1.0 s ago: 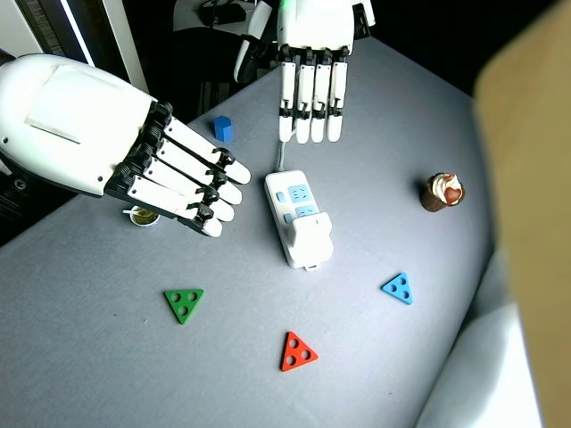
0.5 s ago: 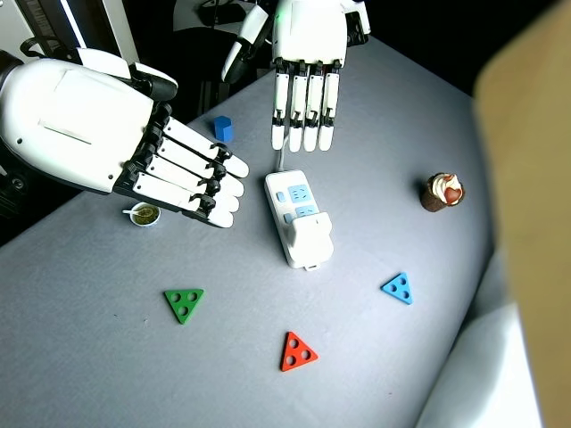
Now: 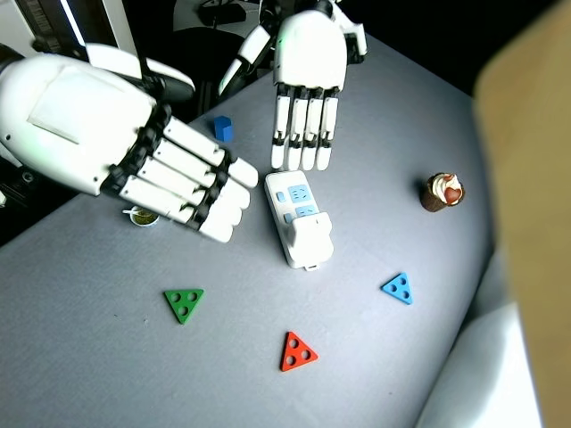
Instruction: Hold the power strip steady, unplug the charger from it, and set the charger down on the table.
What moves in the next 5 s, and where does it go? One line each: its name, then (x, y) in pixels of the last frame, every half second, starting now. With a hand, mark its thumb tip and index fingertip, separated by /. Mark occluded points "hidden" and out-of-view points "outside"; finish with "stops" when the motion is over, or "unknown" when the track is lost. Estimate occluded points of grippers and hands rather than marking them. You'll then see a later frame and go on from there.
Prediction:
left robot hand: (191, 90)/(254, 180) (198, 140)/(280, 216) (224, 188)/(296, 246) (248, 205)/(313, 255) (271, 215)/(332, 259) (288, 220)/(347, 263) (298, 221)/(356, 265) (297, 220)/(347, 262) (297, 220)/(335, 254) (296, 221)/(321, 247) (296, 223)/(323, 248)
right robot hand: (222, 92)/(277, 165) (219, 111)/(267, 182) (219, 126)/(266, 193) (219, 132)/(267, 195) stops

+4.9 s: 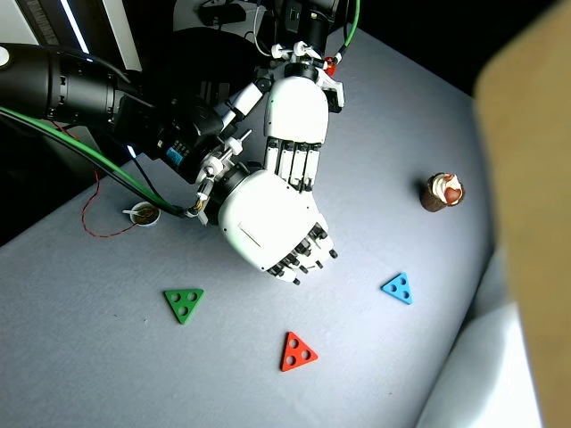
white charger: (306, 232) hidden hidden hidden (267, 242) (265, 240) (261, 226) stops
left robot hand: (296, 222)/(322, 247) (297, 225)/(326, 250) (297, 228)/(329, 253) (274, 233)/(311, 249) (249, 237)/(291, 241) (244, 237)/(287, 234) (227, 224)/(290, 223) (192, 201)/(267, 211) (152, 152)/(221, 161) (147, 138)/(221, 135) (152, 134)/(229, 130)
right robot hand: (218, 135)/(268, 193) (218, 135)/(268, 194) (218, 136)/(269, 195) (218, 137)/(269, 196) (217, 137)/(269, 196) (217, 137)/(269, 197) (218, 138)/(269, 198) (217, 137)/(269, 198) (219, 130)/(270, 197) (227, 108)/(287, 184) (211, 93)/(279, 173)

